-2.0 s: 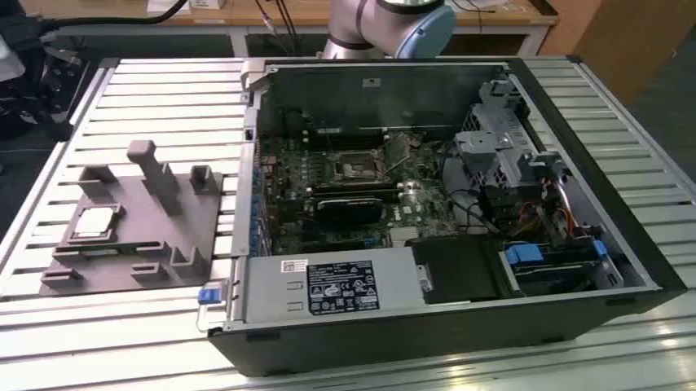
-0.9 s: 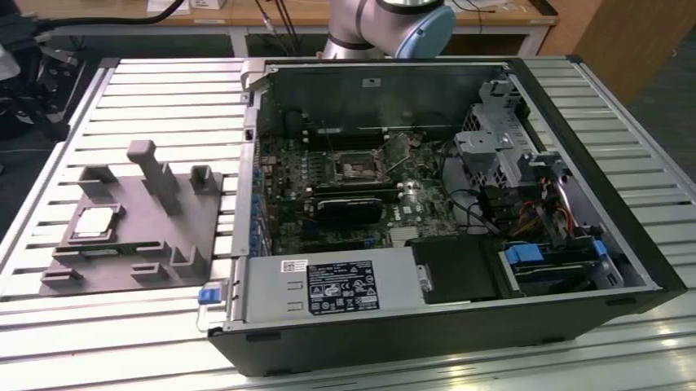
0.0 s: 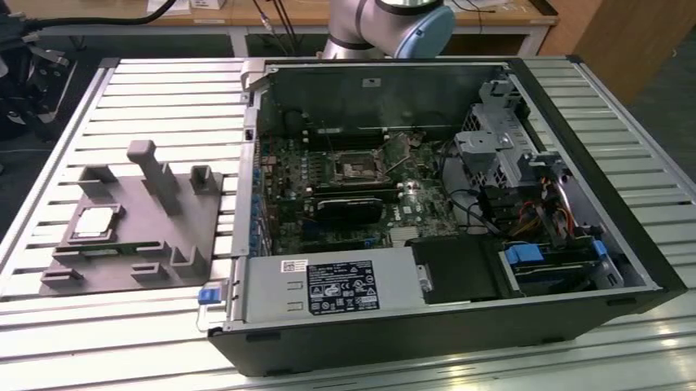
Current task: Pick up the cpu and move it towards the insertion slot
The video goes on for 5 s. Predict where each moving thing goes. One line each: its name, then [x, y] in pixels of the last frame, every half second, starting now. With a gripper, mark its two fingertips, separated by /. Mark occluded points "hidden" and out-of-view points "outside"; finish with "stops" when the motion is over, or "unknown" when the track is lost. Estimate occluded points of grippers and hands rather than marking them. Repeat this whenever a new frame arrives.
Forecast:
gripper: [64, 152]/[63, 152] [60, 152]/[59, 152] [55, 153]/[54, 153] [51, 153]/[50, 153] [47, 154]/[46, 154] [42, 154]/[42, 154] [37, 155]/[36, 155] [29, 156]/[28, 156] [30, 159]/[29, 159] [33, 162]/[32, 162] [45, 165]/[28, 166]

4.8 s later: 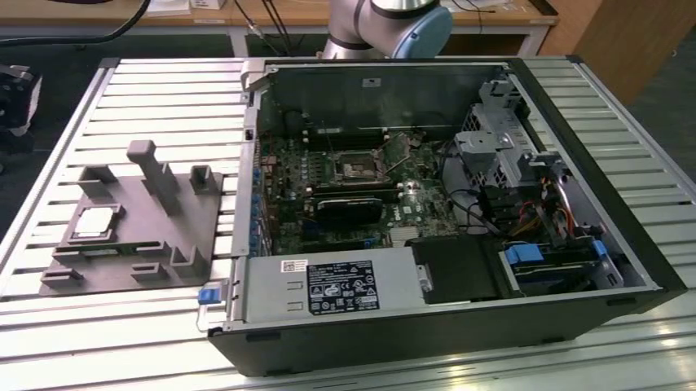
gripper: [38, 164]/[32, 164] [52, 165]/[24, 167] [61, 169]/[21, 171] [66, 171]/[21, 174] [69, 174]/[24, 177] [71, 176]/[26, 179] [72, 177]/[28, 180] [74, 179]/[30, 182] [75, 180]/[32, 183] [77, 182]/[34, 185] [79, 184]/[36, 188]

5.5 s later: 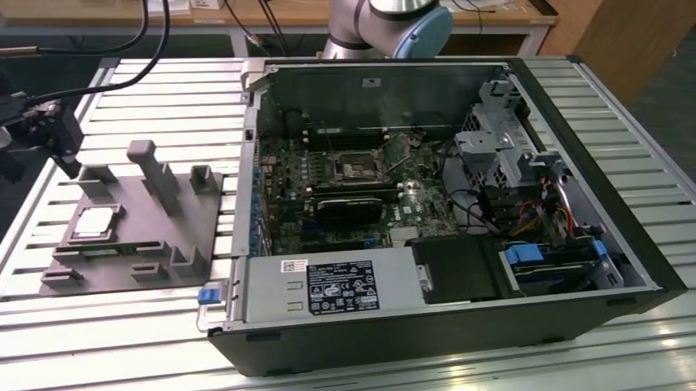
gripper: [82, 186]/[36, 190] [87, 188]/[35, 192] [92, 190]/[35, 194] [95, 194]/[39, 198] [97, 196]/[41, 200] [98, 197]/[42, 202] [99, 198]/[43, 202] stops

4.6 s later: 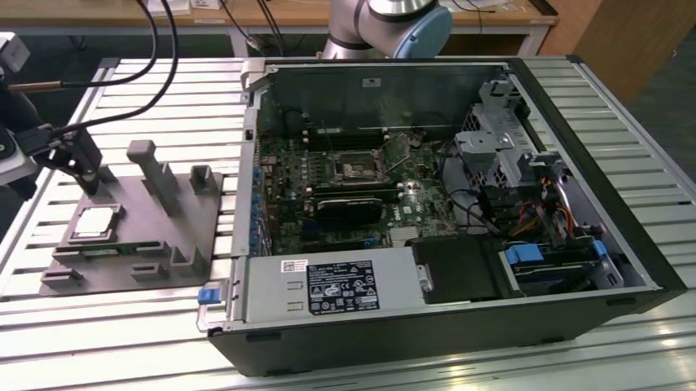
gripper: [101, 200]/[46, 205] [102, 201]/[47, 206] [103, 202]/[48, 207] [103, 203]/[49, 208] [105, 205]/[51, 210] [107, 207]/[53, 212] [108, 210]/[55, 214] [110, 212]/[57, 216] [112, 213]/[59, 218] stops

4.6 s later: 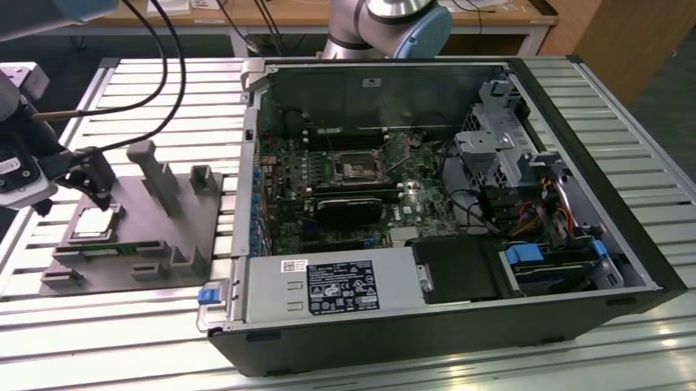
gripper: [113, 215]/[61, 220] [115, 217]/[63, 221] [116, 219]/[65, 223] [118, 221]/[67, 225] [120, 223]/[70, 228] [123, 226]/[74, 230] [126, 226]/[77, 230] [127, 227]/[80, 231] [126, 229]/[83, 232] stops

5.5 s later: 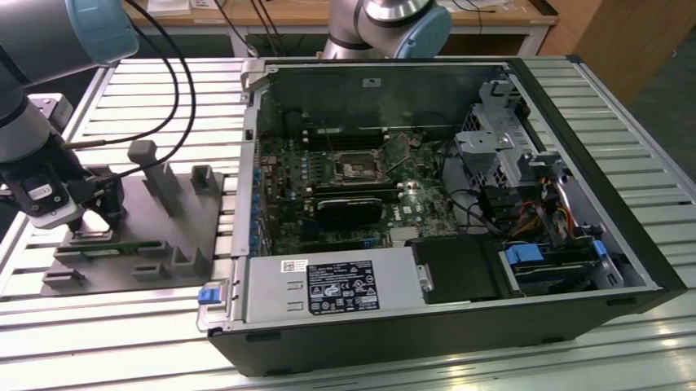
silver square CPU: [96, 222] [94, 220] [93, 218] [91, 216] [90, 215] [89, 213] [87, 210] [86, 209] [84, 207] stops
gripper: [122, 231]/[91, 234] [122, 230]/[90, 233] [119, 226]/[87, 229] [118, 225]/[86, 227] [117, 224]/[85, 227] [116, 222]/[84, 225] [115, 222]/[83, 224] [114, 221]/[82, 223] [113, 219]/[80, 222] stops

